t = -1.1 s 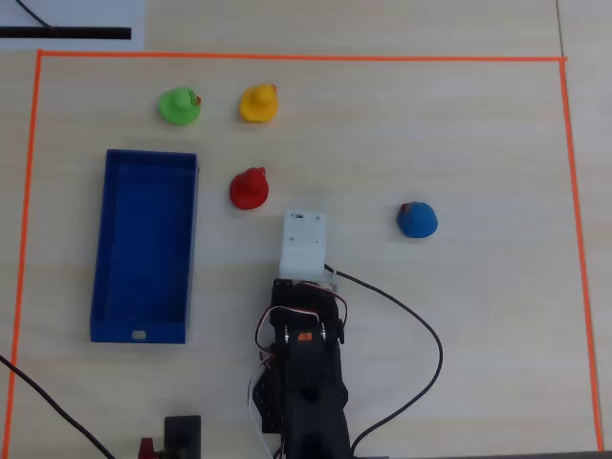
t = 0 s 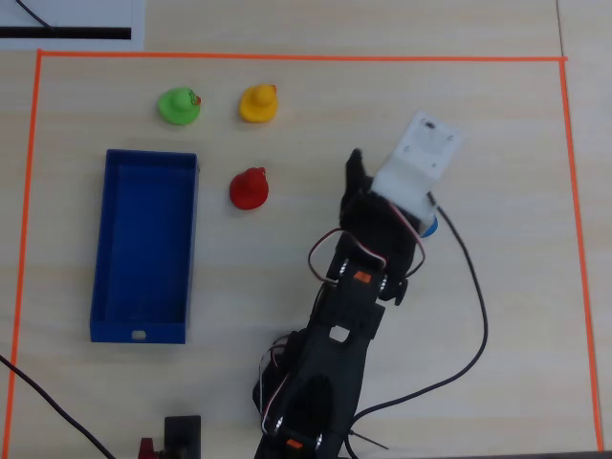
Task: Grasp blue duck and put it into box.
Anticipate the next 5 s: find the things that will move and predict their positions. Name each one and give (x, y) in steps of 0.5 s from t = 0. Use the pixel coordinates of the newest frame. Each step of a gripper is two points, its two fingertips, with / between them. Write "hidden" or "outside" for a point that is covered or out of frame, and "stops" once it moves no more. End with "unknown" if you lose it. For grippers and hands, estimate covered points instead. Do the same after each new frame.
blue rubber duck: (417, 220) hidden hidden (417, 220) (417, 220) hidden (408, 174) hidden hidden (131, 257) (131, 257)
gripper: (394, 176)/(364, 156) (478, 173)/(447, 145) (457, 199)/(425, 169) (451, 214)/(421, 184) (431, 226)/(401, 199) (429, 220)/(423, 214) (405, 169)/(400, 163) (165, 231)/(157, 228) (146, 231)/(105, 222) (286, 209)/(284, 208) (295, 278)/(295, 278)

